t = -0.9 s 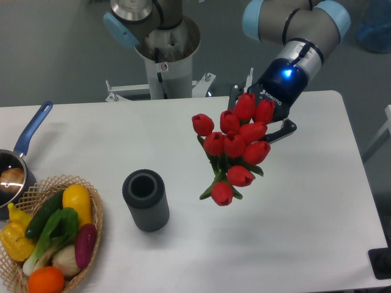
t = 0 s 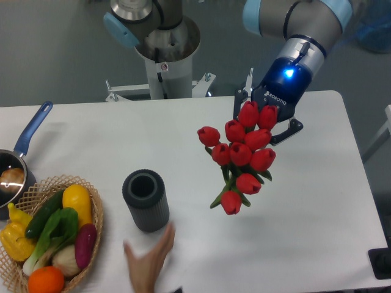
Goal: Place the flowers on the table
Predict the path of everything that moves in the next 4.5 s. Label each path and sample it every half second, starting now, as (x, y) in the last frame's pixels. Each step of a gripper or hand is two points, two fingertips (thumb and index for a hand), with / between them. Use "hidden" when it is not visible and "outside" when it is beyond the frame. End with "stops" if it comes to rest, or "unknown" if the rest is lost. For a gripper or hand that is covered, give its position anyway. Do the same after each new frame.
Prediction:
red tulip bouquet: (241, 155) (252, 158) (262, 162) (263, 170) (259, 179) (249, 187) (246, 190) stops
dark gray ribbed vase: (146, 200) (151, 204) (156, 211) stops
human hand: (126, 244)/(171, 224) (136, 223)/(175, 208) outside outside outside outside outside outside outside outside
gripper: (250, 157)/(234, 148) (264, 155)/(247, 148) (276, 151)/(260, 147) (279, 159)/(265, 154) (270, 170)/(259, 164) (258, 182)/(248, 175) (252, 184)/(241, 176) (267, 187)/(240, 169) (274, 184)/(245, 166) (283, 180)/(252, 163)

